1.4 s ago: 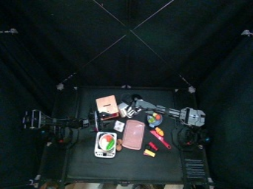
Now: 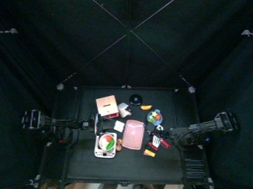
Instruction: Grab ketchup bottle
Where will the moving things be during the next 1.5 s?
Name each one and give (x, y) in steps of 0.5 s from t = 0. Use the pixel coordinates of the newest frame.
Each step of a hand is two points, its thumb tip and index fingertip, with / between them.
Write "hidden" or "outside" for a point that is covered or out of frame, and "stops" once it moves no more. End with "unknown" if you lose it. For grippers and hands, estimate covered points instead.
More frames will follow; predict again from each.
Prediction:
hand on the right: (157, 130)/(156, 147) (159, 136)/(158, 152) (158, 139)/(157, 154) (157, 140)/(156, 154)

